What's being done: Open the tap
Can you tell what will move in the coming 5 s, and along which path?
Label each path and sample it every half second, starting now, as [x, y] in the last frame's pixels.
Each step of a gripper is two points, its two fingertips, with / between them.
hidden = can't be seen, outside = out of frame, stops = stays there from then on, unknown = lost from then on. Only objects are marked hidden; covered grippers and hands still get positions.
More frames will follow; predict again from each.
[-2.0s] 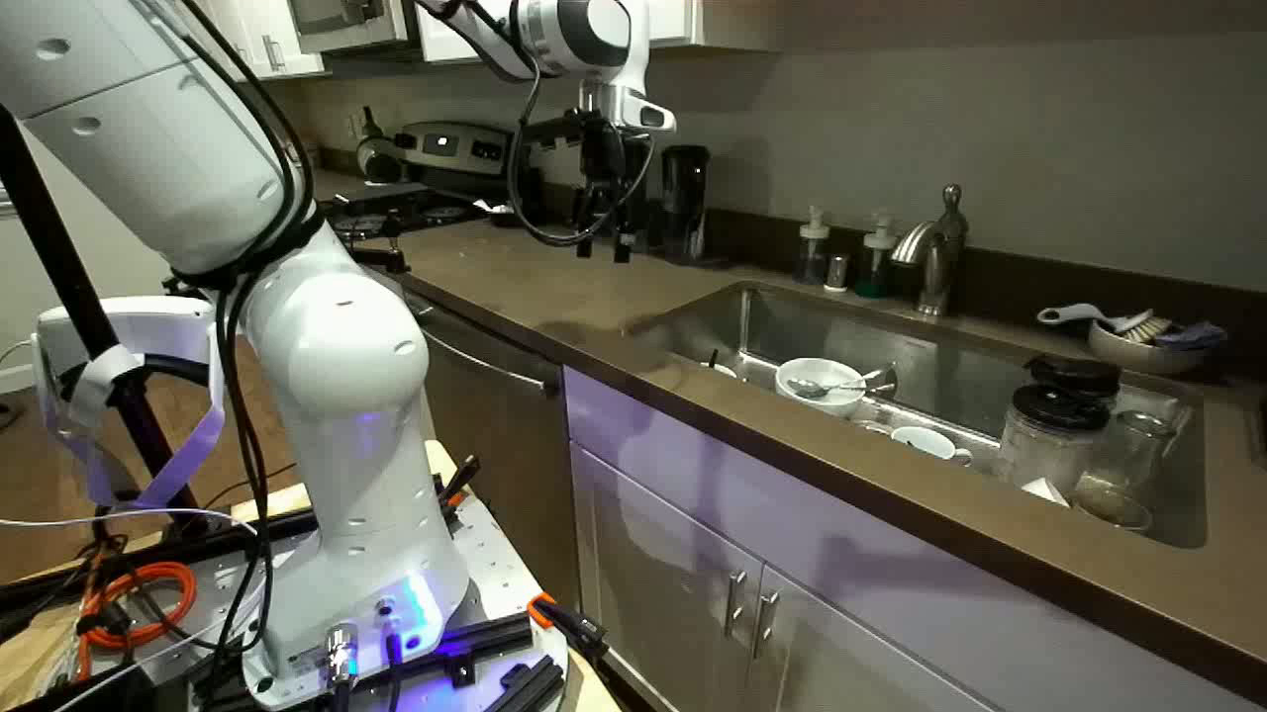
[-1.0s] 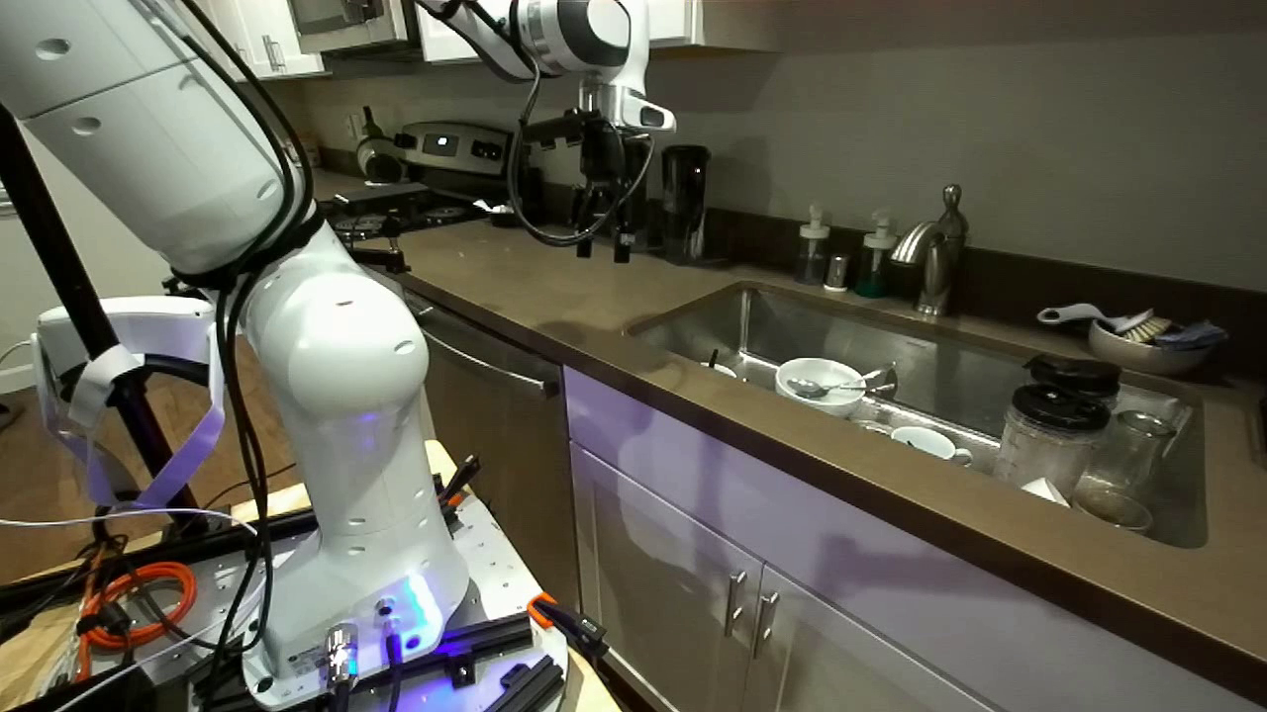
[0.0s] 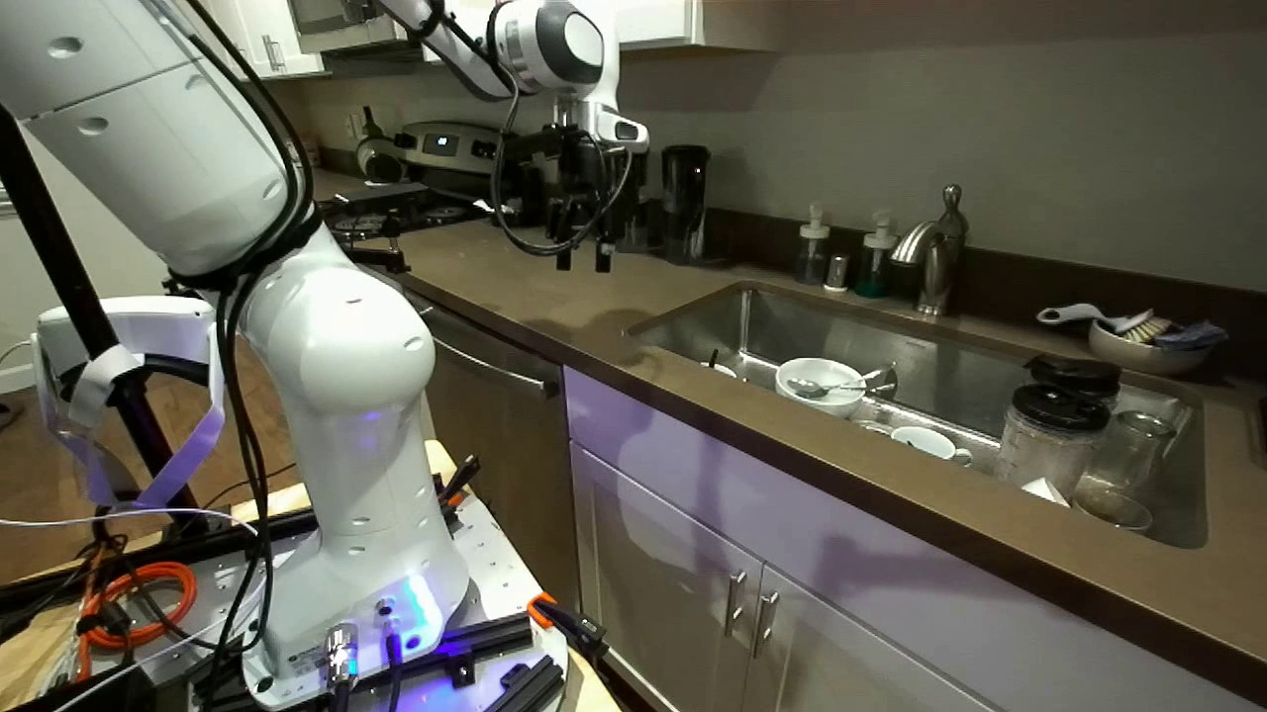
gripper: [603, 272]/[567, 271] [619, 265]/[586, 268] [674, 246]/[642, 246] [706, 231]/[674, 228] [743, 213]/[708, 210] [787, 214]/[747, 209] [846, 187]/[799, 185] [893, 174]/[841, 175] [924, 182]/[870, 183] [925, 192]/[871, 190] [896, 206]/[847, 204]

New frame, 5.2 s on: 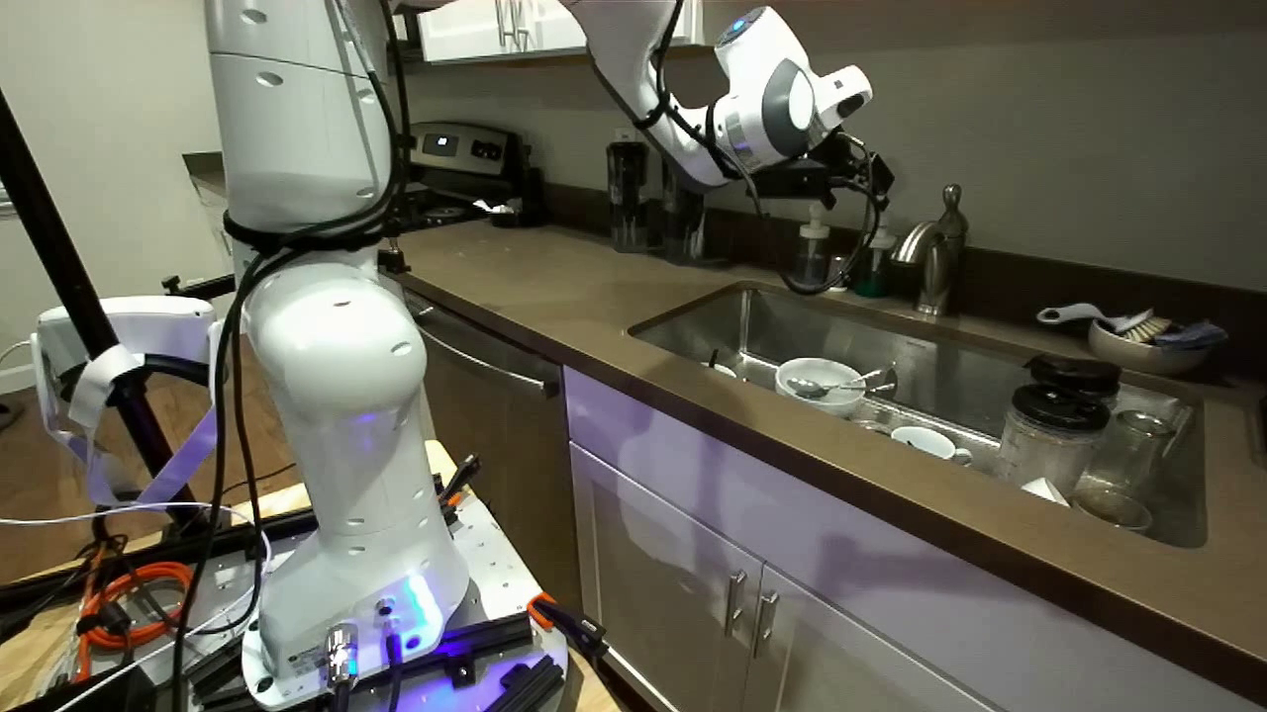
gripper: [883, 207]/[835, 206] [904, 182]/[854, 186] [893, 196]/[863, 198] [891, 205]/[886, 205] [917, 195]/[915, 195] [927, 203]/[925, 203] [947, 205]/[945, 205] [951, 207]/[949, 207] [957, 208]/[955, 208] [968, 197]/[966, 197] [981, 165]/[978, 165]

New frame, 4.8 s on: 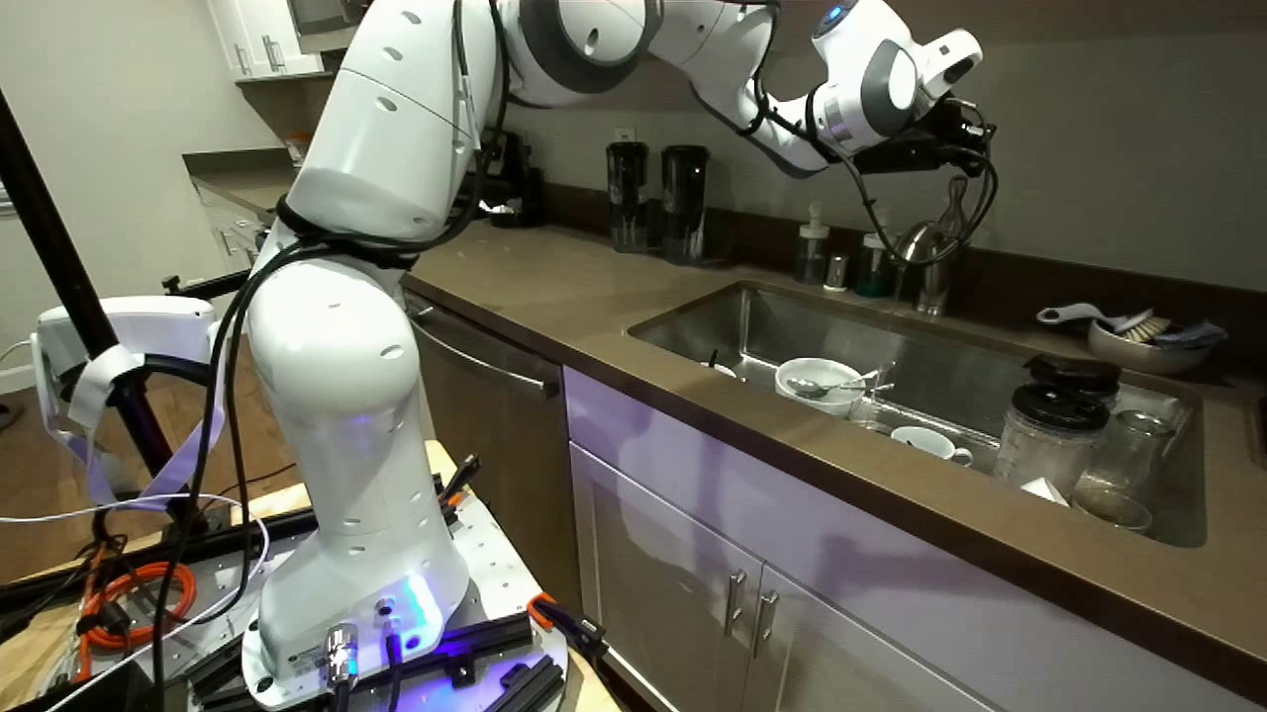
gripper: [980, 172]/[978, 172] [993, 165]/[991, 165] [987, 183]/[985, 183] [975, 191]/[973, 191] [970, 198]/[969, 198] [965, 200]/[963, 200] [965, 200]/[964, 200] [964, 201]/[963, 201] [963, 196]/[962, 196] [963, 193]/[961, 193] [972, 180]/[970, 180]

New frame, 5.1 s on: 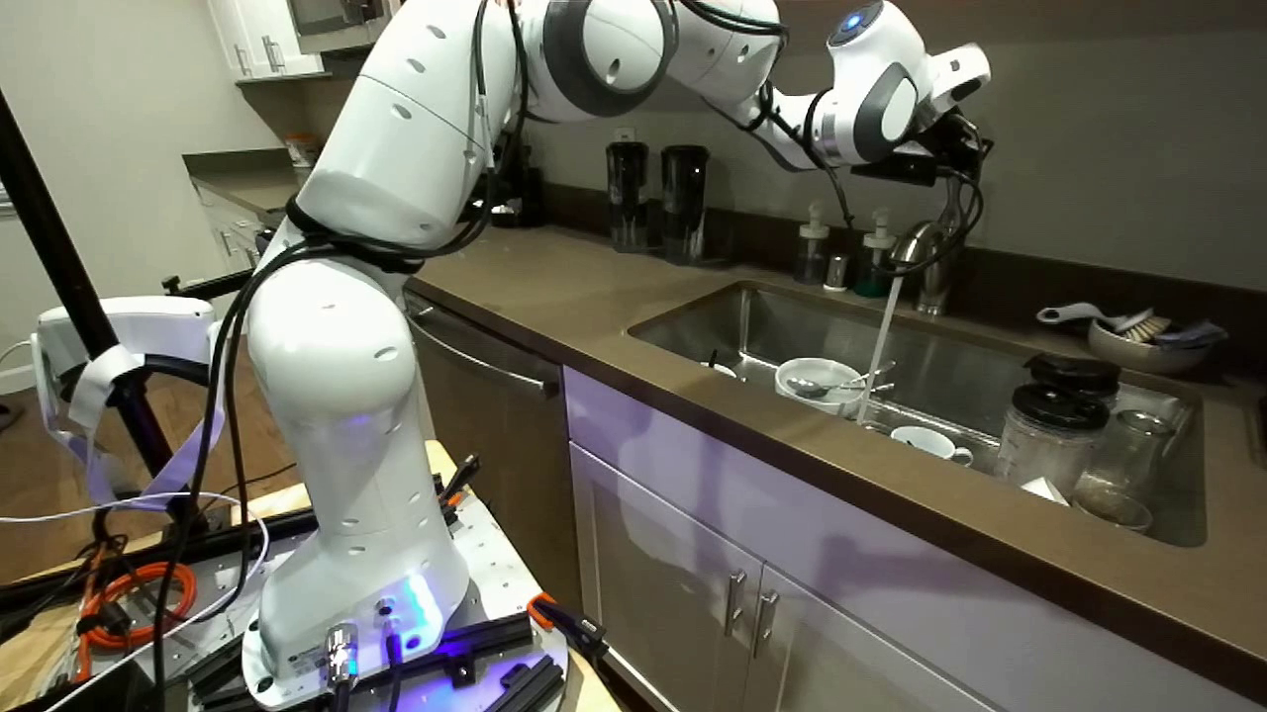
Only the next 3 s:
gripper: [973, 178]/[971, 178] [978, 165]/[976, 165] [978, 171]/[976, 171] [971, 170]/[969, 169] [966, 167]/[964, 166] [964, 162]/[962, 162] [956, 155]/[953, 155]

